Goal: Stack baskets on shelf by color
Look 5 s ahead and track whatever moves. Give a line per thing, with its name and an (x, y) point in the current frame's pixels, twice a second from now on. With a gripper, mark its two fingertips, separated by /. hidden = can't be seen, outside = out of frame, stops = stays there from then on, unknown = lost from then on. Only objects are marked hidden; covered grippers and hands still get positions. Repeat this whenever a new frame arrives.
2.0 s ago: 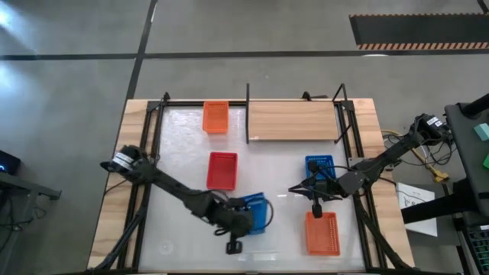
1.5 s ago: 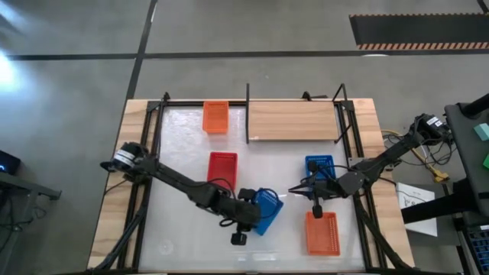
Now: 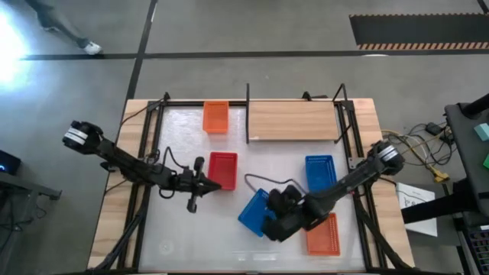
blue plastic basket: (260, 212) (260, 212) (261, 210) (266, 202) (286, 184) (320, 169) (324, 170) (322, 173) stops
robot's left gripper: (221, 186)/(221, 186) (222, 187)/(222, 187) (222, 186)/(222, 187) (221, 187)/(221, 187) (222, 187)/(221, 187) (221, 187)/(221, 187) (222, 186)/(222, 187) (222, 187)/(222, 187) (223, 178)/(223, 178) (221, 151)/(221, 152) (215, 130)/(217, 134)
robot's right gripper: (264, 215)/(272, 203) (252, 233)/(260, 219) (247, 229)/(253, 220) (261, 220)/(262, 218) (289, 206)/(289, 206) (324, 187)/(324, 187) (327, 186)/(327, 186) (326, 190)/(326, 188) (318, 193)/(318, 186) (293, 198)/(293, 197) (289, 197)/(289, 197)

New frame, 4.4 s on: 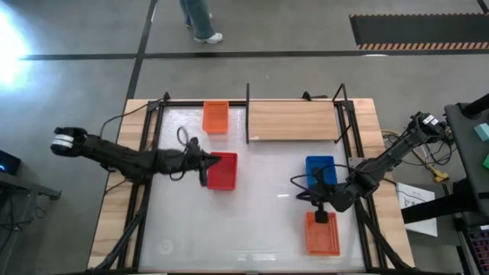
orange plastic basket: (215, 117) (215, 117) (215, 117) (215, 116) (210, 109) (226, 160) (251, 203) (265, 200) stops
robot's left gripper: (222, 157)/(222, 157) (216, 132)/(217, 135) (214, 123)/(217, 130) (214, 123)/(216, 129) (211, 123)/(211, 124) (216, 172)/(216, 172) (252, 224)/(252, 224) (268, 217)/(268, 217) (270, 213)/(270, 216) (262, 206)/(262, 208) (233, 191)/(233, 191)
robot's right gripper: (296, 197)/(296, 197) (289, 197)/(289, 197) (289, 198)/(289, 198) (289, 198)/(289, 198) (289, 198)/(289, 198) (289, 198)/(289, 198) (289, 198)/(289, 198) (290, 201)/(290, 201) (290, 202)/(290, 201) (288, 203)/(288, 203) (273, 213)/(273, 212)

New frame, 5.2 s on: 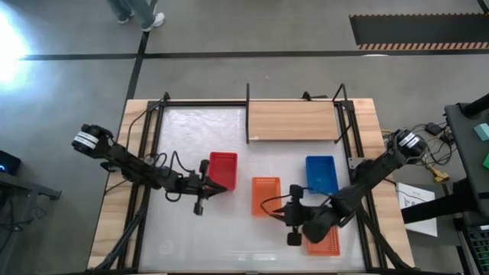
orange plastic basket: (266, 197) (266, 197) (266, 197) (270, 199) (287, 210) (307, 222) (323, 232) stops
robot's right gripper: (272, 213)/(272, 212) (267, 227)/(268, 218) (265, 219)/(267, 210) (268, 214)/(268, 214) (292, 232)/(292, 232) (323, 252)/(323, 252) (325, 253)/(325, 253) (329, 257)/(330, 250) (318, 256)/(318, 255) (302, 248)/(302, 248) (289, 215)/(289, 215)

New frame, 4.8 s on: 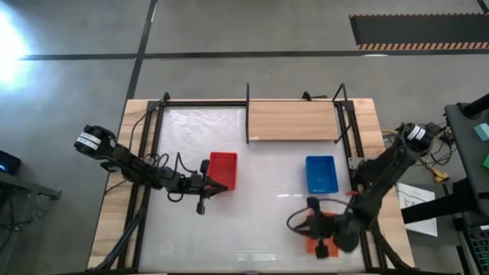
red plastic basket: (222, 171) (222, 171) (222, 171) (222, 171) (222, 171) (228, 174) (254, 166) (273, 141) (272, 125) (267, 117) (263, 117)
robot's left gripper: (229, 189)/(229, 189) (237, 195)/(237, 195) (227, 190)/(227, 195) (220, 187)/(221, 196) (223, 183)/(223, 192) (222, 191)/(222, 192) (255, 187)/(255, 187) (275, 155)/(275, 155) (273, 139)/(273, 139) (267, 131)/(267, 131) (263, 130)/(263, 131)
robot's right gripper: (293, 231)/(293, 231) (284, 199)/(284, 199) (290, 193)/(290, 193) (292, 192)/(292, 192) (292, 192)/(292, 192) (292, 192)/(292, 192) (301, 194)/(301, 194) (310, 203)/(310, 203) stops

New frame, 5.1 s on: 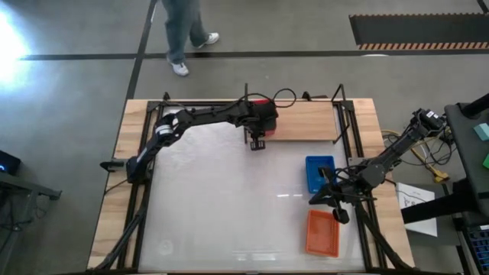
orange plastic basket: (322, 233) (322, 233) (322, 233) (322, 233) (322, 233) (322, 233) (322, 233) (321, 236) (290, 199) (296, 145) (298, 121)
orange plastic basket: (322, 234) (322, 234) (322, 234) (322, 234) (322, 234) (322, 234) (322, 234) (321, 237) (290, 199) (296, 146) (298, 122)
robot's left gripper: (262, 131)/(262, 131) (262, 129)/(262, 131) (267, 123)/(267, 126) (276, 142)/(276, 143) (251, 166)/(251, 166) (247, 166)/(247, 166) stops
robot's right gripper: (309, 203)/(309, 203) (309, 203)/(309, 203) (309, 203)/(309, 203) (301, 198)/(301, 198) (299, 205)/(299, 204) (312, 247)/(314, 237) (319, 260)/(323, 247) (321, 257)/(321, 257) (298, 218)/(298, 218) (300, 165)/(300, 165) (301, 137)/(301, 137)

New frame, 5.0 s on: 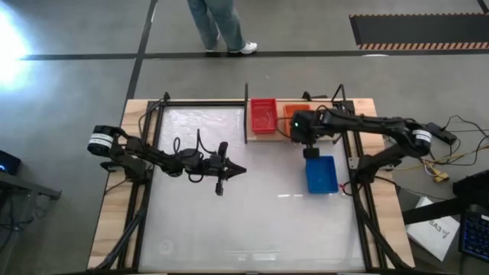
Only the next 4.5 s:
orange plastic basket: (298, 121) (296, 119) (294, 116) stops
robot's right gripper: (301, 137)/(301, 137) (294, 128)/(294, 127) (293, 128)/(293, 128) (294, 129)/(294, 129) (294, 131)/(294, 128) (295, 129)/(295, 125) (297, 125)/(297, 122) (298, 126)/(299, 122) (297, 147)/(297, 145) (308, 170)/(308, 169)

